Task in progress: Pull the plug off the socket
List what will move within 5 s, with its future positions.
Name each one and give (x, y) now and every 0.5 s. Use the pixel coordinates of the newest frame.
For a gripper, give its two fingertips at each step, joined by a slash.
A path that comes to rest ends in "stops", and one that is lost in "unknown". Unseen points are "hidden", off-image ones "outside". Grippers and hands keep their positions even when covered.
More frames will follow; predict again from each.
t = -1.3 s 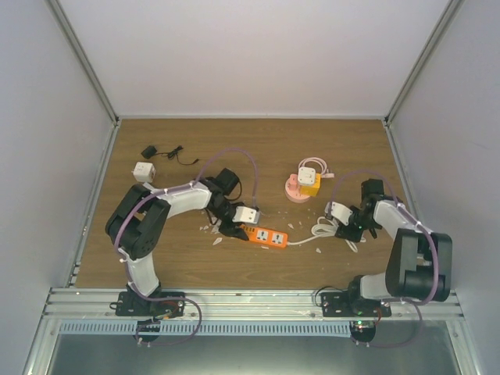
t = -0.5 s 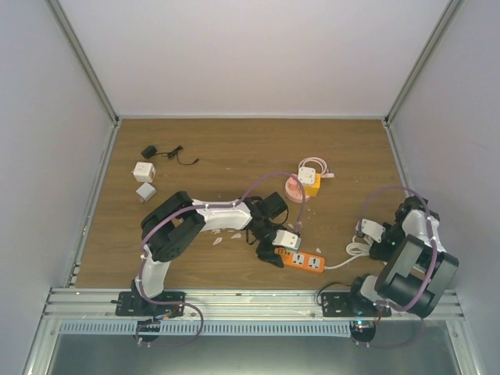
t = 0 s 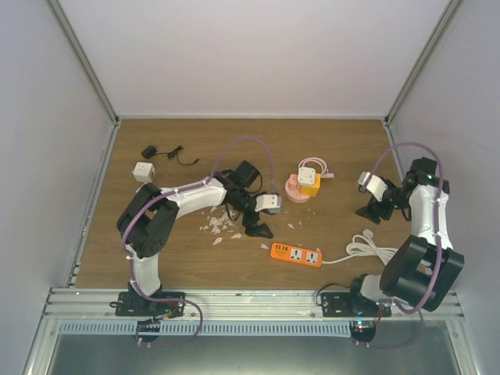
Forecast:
round pink socket: (298, 190) (298, 190) (298, 190) (295, 190) (283, 194) (260, 198) (249, 199) stops
yellow cube adapter: (309, 184) (309, 184) (309, 184) (307, 185) (294, 188) (271, 193) (259, 194) stops
white plug adapter: (306, 176) (306, 176) (306, 176) (304, 176) (290, 180) (267, 184) (255, 184) stops
small pink plug: (293, 181) (293, 181) (293, 181) (291, 182) (277, 185) (254, 189) (242, 190) stops
robot's left gripper: (274, 215)/(272, 238) (254, 180)/(262, 201) (246, 174)/(255, 193) (245, 175)/(254, 193) (239, 171)/(249, 185) (238, 179)/(249, 186) (237, 185)/(249, 186) (241, 189)/(253, 188) (247, 185)/(255, 186) (252, 185)/(258, 187) (250, 180)/(260, 185)
robot's right gripper: (357, 213)/(367, 191) (328, 196)/(336, 175) (318, 191)/(324, 169) (311, 192)/(314, 174) (298, 193)/(300, 177) (272, 198)/(275, 183) (256, 198)/(262, 184) (255, 198)/(261, 184) (255, 198)/(261, 184) (255, 197)/(263, 174) (272, 194)/(278, 171)

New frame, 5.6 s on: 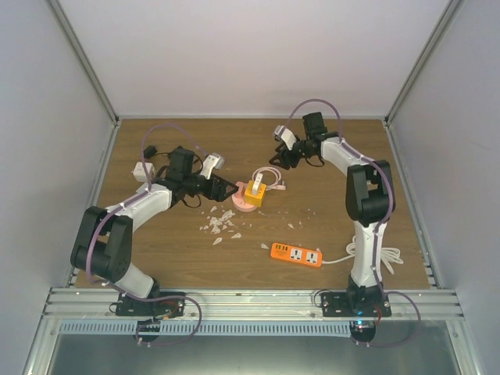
round pink socket: (245, 199) (243, 202) (238, 205) (232, 207) stops
yellow cube adapter: (255, 194) (251, 198) (245, 205) (235, 209) stops
white plug adapter: (257, 184) (252, 188) (245, 195) (235, 199) (233, 200) (233, 200) (233, 200) (233, 200) (233, 200) (234, 200) (234, 194)
small pink plug: (240, 189) (238, 190) (235, 191) (230, 193) (229, 193) (229, 193) (229, 193) hidden hidden hidden hidden
robot's left gripper: (224, 181)/(238, 189) (221, 184)/(235, 193) (217, 183)/(231, 193) (221, 182)/(228, 198) (228, 185)/(233, 205) (232, 193)/(235, 206) (232, 195)/(234, 204) (233, 195)/(235, 201) (232, 197)/(234, 205) (232, 198)/(234, 202) (233, 190)/(235, 194)
robot's right gripper: (270, 162)/(276, 152) (270, 176)/(274, 169) (277, 199)/(280, 192) (274, 214)/(276, 207) (266, 200)/(267, 181) (245, 206)/(243, 184) (234, 208)/(231, 187) (232, 210)/(230, 195) stops

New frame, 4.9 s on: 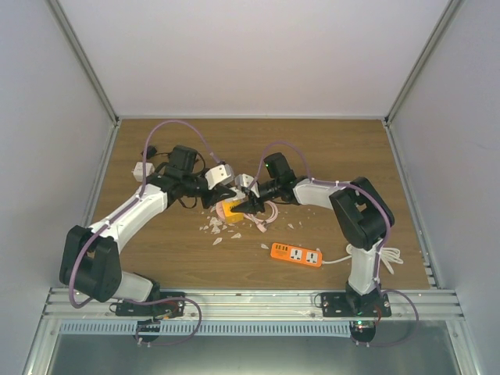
white plug adapter: (235, 195) (229, 186) (232, 172) (243, 173) (246, 174) (246, 174) (247, 175) (247, 178) (249, 179) (248, 179) (241, 177)
robot's left gripper: (234, 190)/(235, 194) (225, 185)/(227, 189) (229, 167)/(230, 171) (240, 169)/(240, 172) (243, 169)/(243, 172) (243, 169)/(243, 173) (244, 170)/(244, 173) (246, 174)/(246, 178) (249, 176)/(249, 180) (247, 173)/(247, 177) (238, 172)/(239, 175)
robot's right gripper: (232, 211)/(230, 197) (232, 209)/(231, 195) (244, 185)/(244, 164) (254, 176)/(258, 151) (251, 182)/(253, 154) (249, 185)/(251, 157) (247, 184)/(248, 156) (245, 182)/(248, 154) (247, 183)/(249, 155) (249, 179)/(251, 150) (250, 174)/(252, 143)

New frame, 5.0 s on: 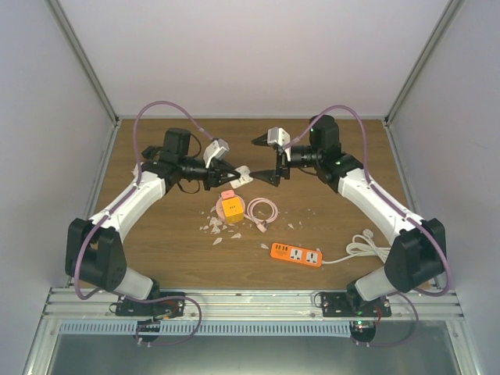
round pink socket: (230, 209) (230, 209) (230, 209) (230, 209) (230, 209) (230, 209) (230, 209) (232, 209) (238, 206) stops
yellow cube adapter: (233, 210) (233, 210) (233, 210) (233, 210) (233, 210) (233, 210) (233, 209) (237, 207) (244, 203) (248, 201) (248, 201)
white plug adapter: (241, 177) (192, 173) hidden hidden hidden hidden hidden hidden hidden hidden hidden
small pink plug: (227, 195) (227, 195) (227, 195) (227, 195) (227, 195) (227, 195) (227, 195) (229, 195) (234, 193) stops
robot's left gripper: (238, 172)/(239, 175) (190, 170)/(193, 173) (174, 174)/(178, 176) (170, 170)/(174, 174) (171, 175)/(186, 187) (170, 166)/(191, 182) (171, 163)/(192, 179) (174, 162)/(195, 178) (186, 163)/(204, 181) (190, 163)/(206, 182) (194, 165)/(208, 186)
robot's right gripper: (250, 174)/(252, 143) (249, 178)/(251, 148) (243, 183)/(246, 155) (236, 189)/(241, 163) (240, 196)/(251, 175) (226, 209)/(240, 187) (221, 217)/(236, 194) (228, 216)/(242, 193) (244, 210)/(254, 189) stops

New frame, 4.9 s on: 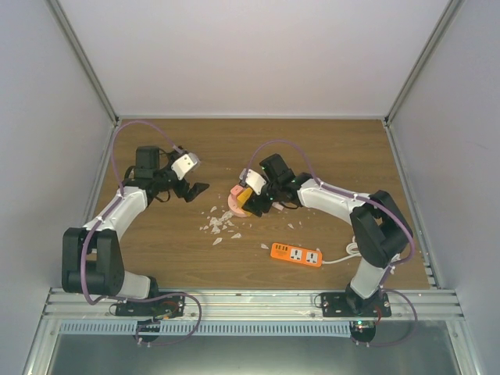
round pink socket: (241, 204) (238, 209) (236, 221) (237, 223) (237, 225) (234, 226) stops
yellow cube adapter: (248, 200) (246, 205) (245, 216) stops
small pink plug: (237, 191) (232, 199) (228, 213) (229, 216) (230, 217) (229, 217) (229, 216) (229, 216) (230, 215) (231, 214) (216, 205)
robot's left gripper: (193, 165)/(208, 186) (205, 181)/(211, 205) (215, 200)/(216, 221) (229, 206)/(229, 228) (232, 212)/(232, 226) (231, 212)/(232, 224) (233, 211)/(233, 222) (232, 214)/(232, 226) (233, 211)/(234, 222) (238, 208)/(237, 221) (223, 204)/(223, 216)
robot's right gripper: (243, 208)/(253, 190) (244, 213)/(249, 196) (246, 224)/(246, 207) stops

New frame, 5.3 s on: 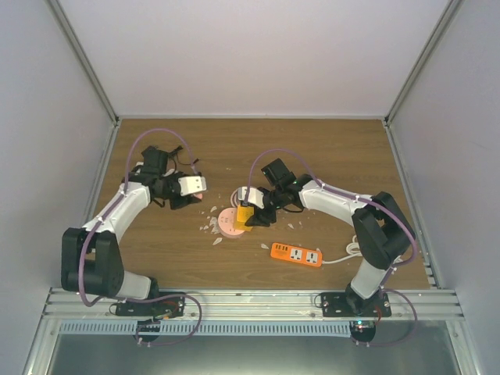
small pink plug: (198, 195) hidden hidden hidden (168, 198) hidden hidden hidden hidden hidden hidden
robot's left gripper: (198, 188)/(200, 201) (175, 193)/(178, 204) (168, 189)/(173, 204) (185, 185)/(192, 202) (214, 193)/(221, 208) (223, 208)/(230, 223) (225, 209)/(231, 223) (226, 206)/(232, 220) (227, 206)/(232, 219) (230, 205)/(235, 217) (232, 200)/(237, 211)

